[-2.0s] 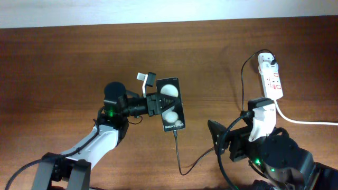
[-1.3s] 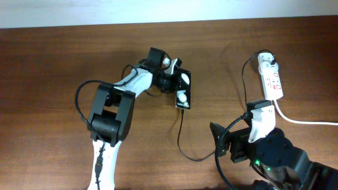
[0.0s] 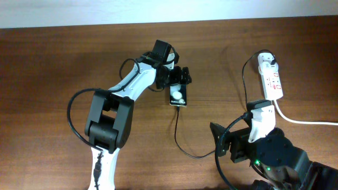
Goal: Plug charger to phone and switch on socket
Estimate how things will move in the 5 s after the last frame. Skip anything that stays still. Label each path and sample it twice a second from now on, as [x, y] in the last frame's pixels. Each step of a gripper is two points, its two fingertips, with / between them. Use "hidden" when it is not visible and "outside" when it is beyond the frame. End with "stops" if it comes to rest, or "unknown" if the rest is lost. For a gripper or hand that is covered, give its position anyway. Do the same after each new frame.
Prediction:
black Galaxy phone: [178, 88] [171, 94] [163, 100] stops
black charger cable plug: [178, 109] [173, 115] [168, 122] stops
robot's left gripper: [172, 85]/[191, 81] [163, 83]/[183, 81] [130, 97]/[154, 98] [82, 121]/[118, 120] [40, 167]/[80, 159] outside outside outside stops
robot's right gripper: [211, 125]/[242, 117] [211, 125]/[243, 117] [211, 125]/[242, 117] [211, 125]/[242, 117] [211, 125]/[242, 117] [206, 131]/[236, 121] [182, 125]/[212, 116] [222, 97]/[244, 101] [285, 79]/[292, 85] [288, 75]/[288, 76] [280, 71]/[280, 71]

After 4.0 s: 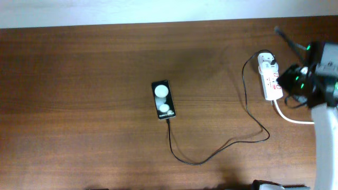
robot's left gripper: outside outside outside outside outside outside outside outside outside outside/[71, 182] outside/[68, 176]
robot's right gripper: [285, 79]/[292, 85] [288, 75]/[288, 76] [280, 71]/[280, 71] [278, 72]/[278, 72] [282, 83]/[282, 83] [320, 25]/[320, 25] [276, 51]/[276, 51] [294, 75]/[296, 75] [311, 89]/[313, 89] [312, 96]/[315, 94] outside

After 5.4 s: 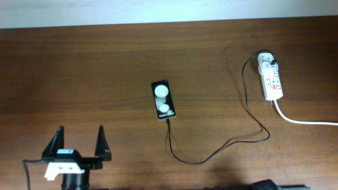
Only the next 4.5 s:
robot's left gripper: [62, 125]/[99, 125] [94, 113]/[124, 121] [93, 118]/[121, 123] stops
robot's right gripper: outside outside outside outside outside outside [234, 95]/[254, 97] [228, 118]/[250, 123] [242, 113]/[268, 114] [241, 113]/[269, 113]

